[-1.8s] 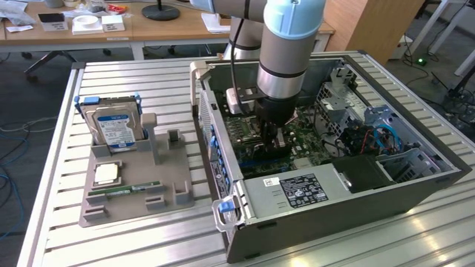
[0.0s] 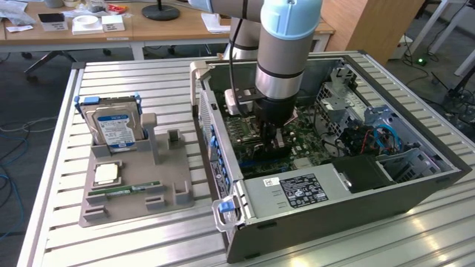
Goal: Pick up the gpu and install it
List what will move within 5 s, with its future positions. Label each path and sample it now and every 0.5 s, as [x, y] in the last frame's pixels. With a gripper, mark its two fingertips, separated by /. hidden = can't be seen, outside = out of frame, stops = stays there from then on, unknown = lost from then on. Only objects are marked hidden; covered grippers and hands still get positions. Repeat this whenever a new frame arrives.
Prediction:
gripper: [264, 149]/[266, 155] [264, 149]/[266, 155] [264, 149]/[266, 155] [264, 149]/[266, 155] [264, 149]/[266, 155] [264, 149]/[266, 155] [264, 149]/[266, 155] [263, 149]/[266, 156] [262, 145]/[267, 159] [261, 142]/[269, 161] [261, 140]/[269, 162]

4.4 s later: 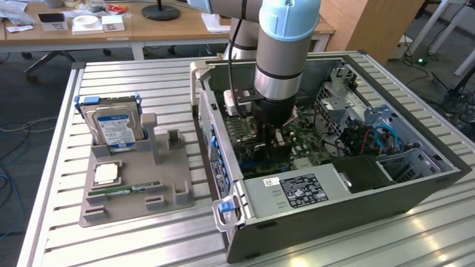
gripper: [262, 143]/[268, 160] [261, 140]/[269, 162] [261, 138]/[270, 161] [263, 132]/[272, 155] [264, 125]/[274, 148] [266, 118]/[276, 141] [268, 112]/[278, 135] stops

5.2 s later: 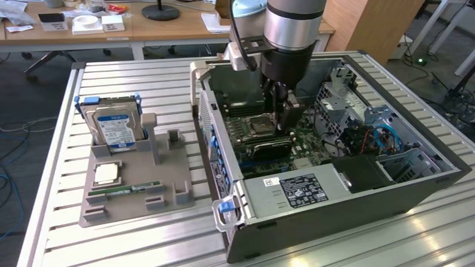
gripper: [268, 112]/[278, 135] [269, 115]/[277, 133] [270, 120]/[274, 130] [272, 124]/[273, 126] [272, 125]/[272, 125] [272, 125]/[272, 125] [271, 125]/[271, 125] [269, 125]/[269, 125] stops

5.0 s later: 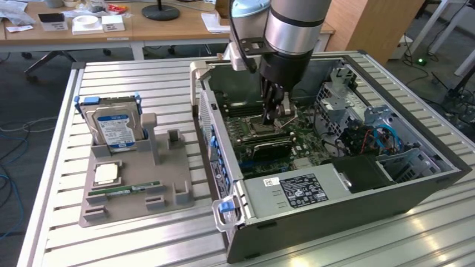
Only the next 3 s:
gripper: [267, 123]/[267, 124] [266, 126]/[266, 126] [266, 127]/[266, 128] [266, 129]/[266, 130] [266, 131]/[266, 131] [265, 133]/[265, 133] [265, 135]/[265, 135]

